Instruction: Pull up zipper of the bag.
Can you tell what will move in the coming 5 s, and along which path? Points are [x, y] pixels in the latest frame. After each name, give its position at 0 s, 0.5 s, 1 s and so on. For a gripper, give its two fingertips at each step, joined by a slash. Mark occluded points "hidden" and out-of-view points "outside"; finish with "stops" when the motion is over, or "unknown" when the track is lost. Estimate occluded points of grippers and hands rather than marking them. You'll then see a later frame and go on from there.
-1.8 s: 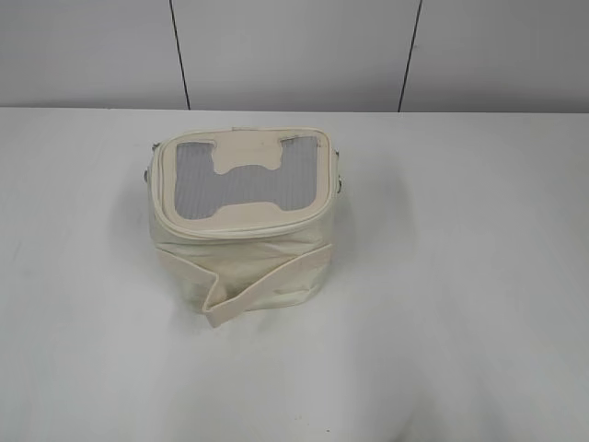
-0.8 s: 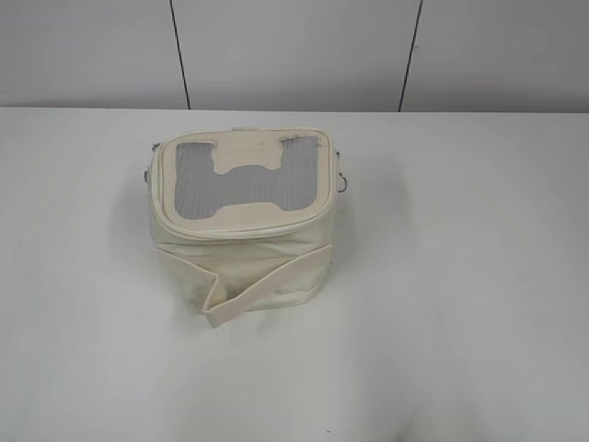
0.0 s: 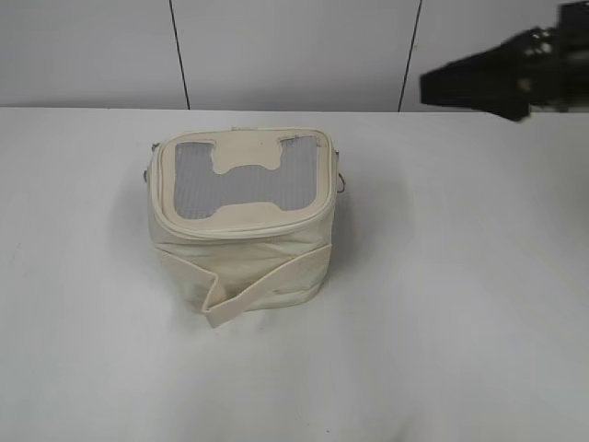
metal ring zipper pull: [150, 166] [150, 166] [150, 166] [150, 166] [150, 166] [150, 166] [152, 163] [153, 163] [138, 212] [185, 252] [229, 266]
robot's left gripper: outside outside outside outside [101, 142]/[115, 151] [124, 172]/[141, 194] [144, 160]/[162, 185] [159, 178]/[159, 178] [108, 209]/[109, 209] [183, 288]/[183, 289] [239, 306]/[240, 308]
robot's right gripper: [409, 85]/[428, 77] [222, 110]/[236, 99] [205, 138]/[217, 130] [213, 144]/[215, 142] [213, 144]/[215, 143] [214, 144]/[215, 143] [214, 145]/[216, 144] [215, 145]/[216, 144] [213, 145]/[215, 144] stops

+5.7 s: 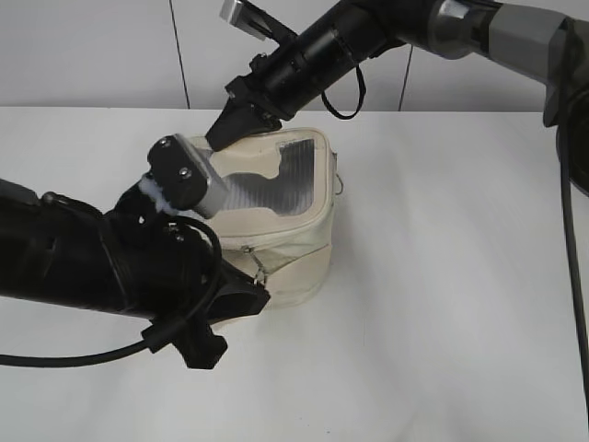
metal ring zipper pull: [257, 268] [250, 264] [251, 262] [251, 261] [251, 260] [251, 259] [252, 259] [254, 259] [254, 258] [245, 252] [242, 256]
metal ring zipper pull: [337, 174] [337, 174] [337, 174] [336, 175] [335, 177] [335, 180] [342, 191] [349, 202] [340, 217] [264, 254] [260, 260]
robot's left gripper: [266, 300]/[268, 303] [195, 252]/[217, 275] [213, 80]/[229, 85] [284, 119]/[294, 128] [273, 140]/[277, 146] [274, 145]/[275, 146] [274, 145]/[275, 146] [275, 145]/[276, 147] [278, 144]/[279, 144] [280, 143]/[282, 143] [282, 129]/[293, 130]
robot's right gripper: [210, 141]/[213, 141] [285, 97]/[308, 99] [376, 148]/[394, 155] [365, 175]/[392, 174] [357, 178]/[383, 172] [333, 201]/[360, 184] [320, 190]/[344, 175] [332, 194]/[332, 194] [362, 246]/[363, 245] [223, 276]/[224, 275] [247, 321]/[284, 305]

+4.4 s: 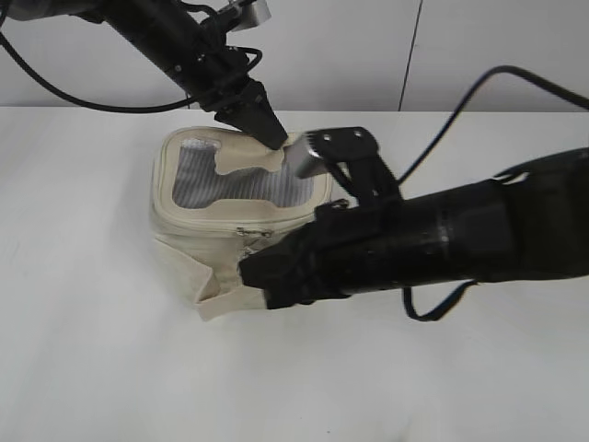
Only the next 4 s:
metal ring zipper pull: [246, 251] [243, 256] [236, 258] stops
robot's left gripper: [280, 143]/[282, 143] [282, 133]/[293, 134] [223, 90]/[233, 91] outside stops
robot's right gripper: [239, 277]/[240, 276] [230, 322]/[264, 307] [374, 345]/[422, 325] outside stops

